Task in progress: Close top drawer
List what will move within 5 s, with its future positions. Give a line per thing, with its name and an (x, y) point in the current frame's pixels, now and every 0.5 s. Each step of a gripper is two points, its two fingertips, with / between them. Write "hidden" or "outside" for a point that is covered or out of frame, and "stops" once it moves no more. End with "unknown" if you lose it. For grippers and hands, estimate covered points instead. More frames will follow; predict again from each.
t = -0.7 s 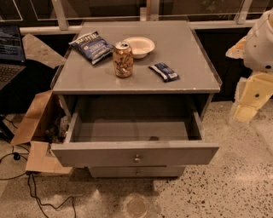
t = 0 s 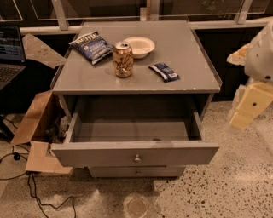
robot gripper: (228, 60)/(230, 130) (219, 90)/(209, 153) (210, 121)/(187, 175) (203, 127)/(182, 174) (196, 134)/(178, 172) (190, 142)/(181, 162) (185, 149)/(184, 153) (181, 156)/(181, 159) (178, 163)/(177, 166) (175, 165)/(174, 168) (171, 159)/(171, 162)

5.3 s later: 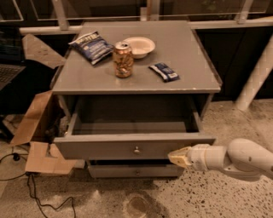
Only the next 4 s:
gray top drawer: (135, 126) (135, 123) (135, 120) (135, 117) (135, 114) stops
robot gripper: (169, 154)/(169, 157) (168, 149)/(168, 152) (168, 144)/(168, 147) (168, 137)/(168, 140) (167, 130)/(168, 132) (167, 128)/(167, 131) (171, 132)/(169, 138) (177, 140)/(171, 149) (183, 147)/(174, 161)

